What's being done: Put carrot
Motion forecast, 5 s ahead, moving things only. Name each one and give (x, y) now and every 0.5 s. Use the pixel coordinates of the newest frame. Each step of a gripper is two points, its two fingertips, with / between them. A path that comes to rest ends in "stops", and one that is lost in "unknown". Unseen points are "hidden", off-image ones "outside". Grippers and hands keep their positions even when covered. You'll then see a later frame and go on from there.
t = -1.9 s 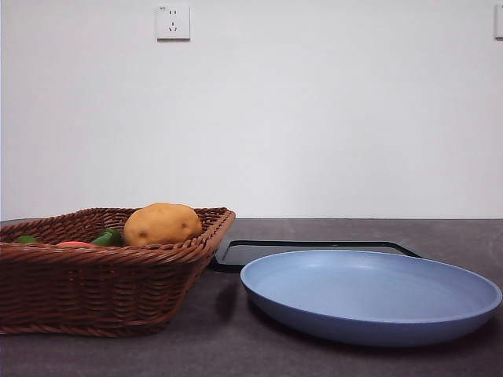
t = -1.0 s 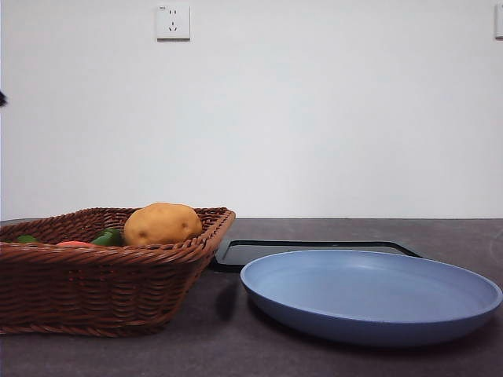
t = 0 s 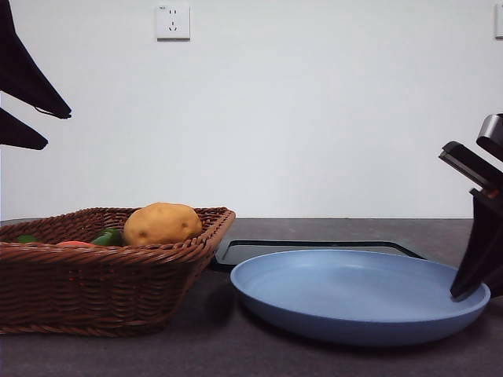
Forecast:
blue plate: (361, 297) (375, 247) (376, 221) (376, 221) (376, 221) (376, 221) (376, 223) (375, 200) (352, 227) (340, 245) (337, 245)
carrot with green leaves: (83, 260) (83, 260) (83, 260) (86, 253) (140, 132) (330, 67) (349, 194) (358, 185) (343, 217) (334, 234) (332, 235)
left gripper: (46, 144)/(70, 114) (66, 134)/(102, 98) (119, 217)/(152, 218) (113, 256)/(133, 260) (161, 134)/(180, 138) (364, 48)/(383, 56) (379, 185)/(403, 195) (321, 88)/(352, 70) (262, 28)/(278, 15) (236, 15)/(244, 10) (230, 7)/(237, 4)
right gripper: (454, 297)/(475, 303) (472, 254)/(489, 267) (472, 229)/(489, 243) (472, 229)/(489, 243) (472, 229)/(489, 243) (472, 229)/(489, 244) (472, 230)/(489, 244) (459, 199)/(473, 205) (422, 221)/(431, 225) (409, 219)/(420, 224) (436, 131)/(443, 133)

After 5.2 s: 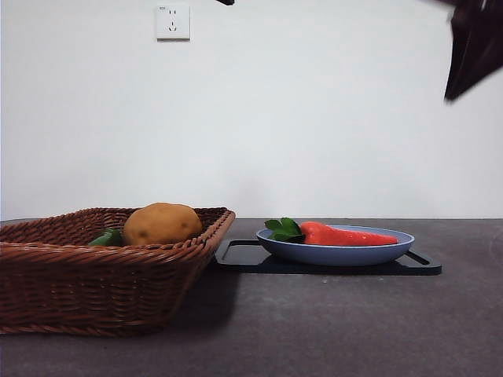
left gripper: (228, 5)/(234, 2) outside (44, 27)/(51, 21) (34, 33)/(40, 27) (30, 38)/(36, 32) outside outside outside outside outside outside
right gripper: (446, 99)/(452, 100) outside (461, 60)/(465, 67) (467, 57)/(472, 64) stops

